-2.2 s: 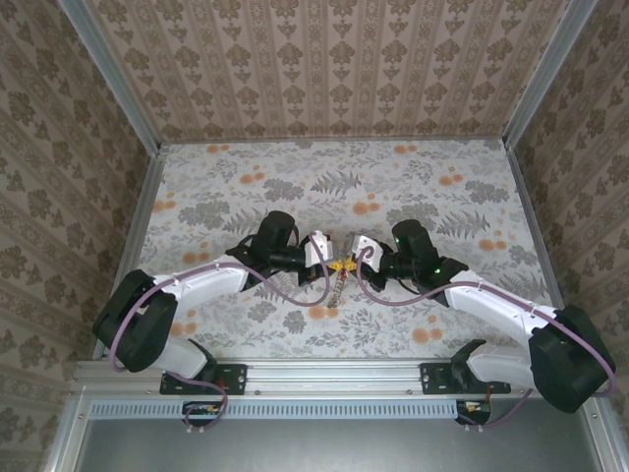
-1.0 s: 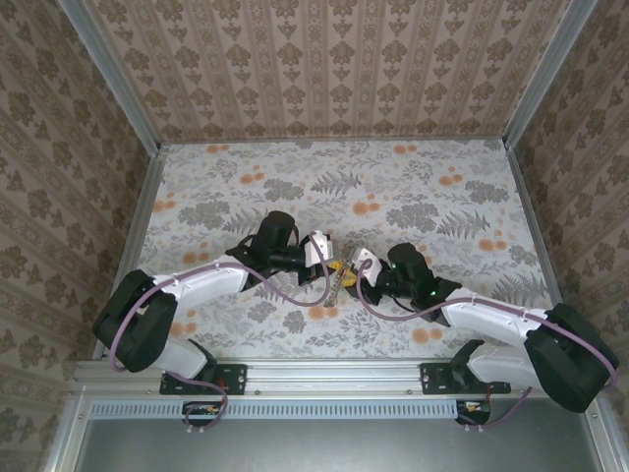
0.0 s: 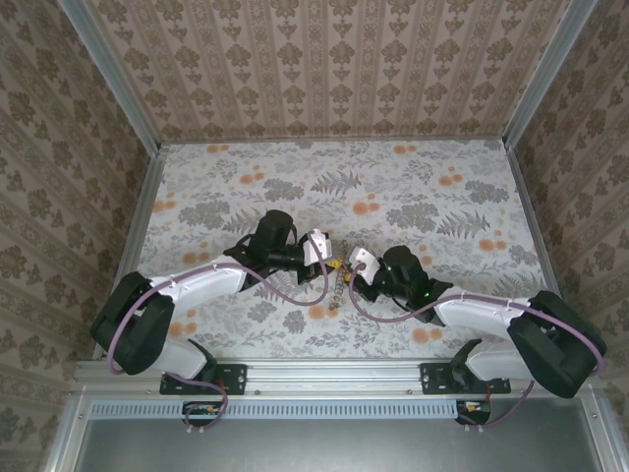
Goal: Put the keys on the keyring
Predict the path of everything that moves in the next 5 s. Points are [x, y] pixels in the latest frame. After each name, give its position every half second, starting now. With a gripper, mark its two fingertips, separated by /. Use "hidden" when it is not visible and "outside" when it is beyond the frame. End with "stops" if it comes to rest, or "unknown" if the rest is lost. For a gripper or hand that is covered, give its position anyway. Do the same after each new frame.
metal plate with keyrings: [339, 273] [340, 274] [341, 274] [342, 274] [339, 276] [341, 275] [348, 273] [357, 274] [365, 278] [369, 279] [370, 281]
key with red tag: [345, 271] [347, 269] [349, 267] [349, 267] [345, 269] [344, 269] [356, 267] [373, 268] [385, 275] [391, 280] [392, 282]
robot's left gripper: [340, 263]/[340, 263] [340, 263]/[340, 263] [337, 263]/[337, 263] [338, 264]/[338, 264] [337, 265]/[337, 265] [338, 265]/[338, 265] [348, 262]/[348, 262] [370, 263]/[370, 263] [384, 272]/[384, 272] [382, 274]/[382, 281] [344, 244]/[347, 252]
robot's right gripper: [344, 276]/[347, 269] [345, 269]/[345, 268] [350, 266]/[351, 265] [351, 269]/[352, 267] [351, 266]/[357, 258] [363, 255]/[375, 244] [384, 239]/[402, 236] [404, 243]/[422, 244] [419, 241]/[436, 245] [420, 245]/[439, 250] [393, 266]/[410, 271]

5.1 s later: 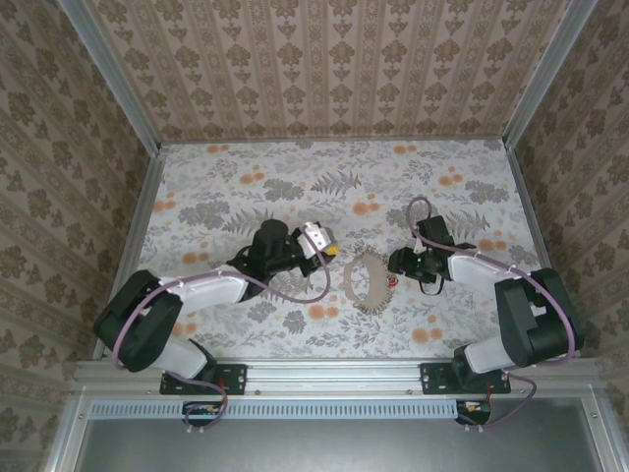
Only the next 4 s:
key with red tag: [392, 281] [385, 286] [380, 288] stops
robot's left gripper: [332, 240]/[336, 248] [291, 223]/[300, 231] [262, 215]/[276, 223] [201, 215]/[237, 220] [198, 224]/[233, 227] [207, 224]/[240, 231] [196, 223]/[229, 225] stops
robot's right gripper: [391, 266]/[406, 272] [373, 272]/[386, 275] [391, 246]/[419, 249] [421, 230]/[456, 228] [418, 227]/[452, 224] [424, 215]/[458, 217] stops

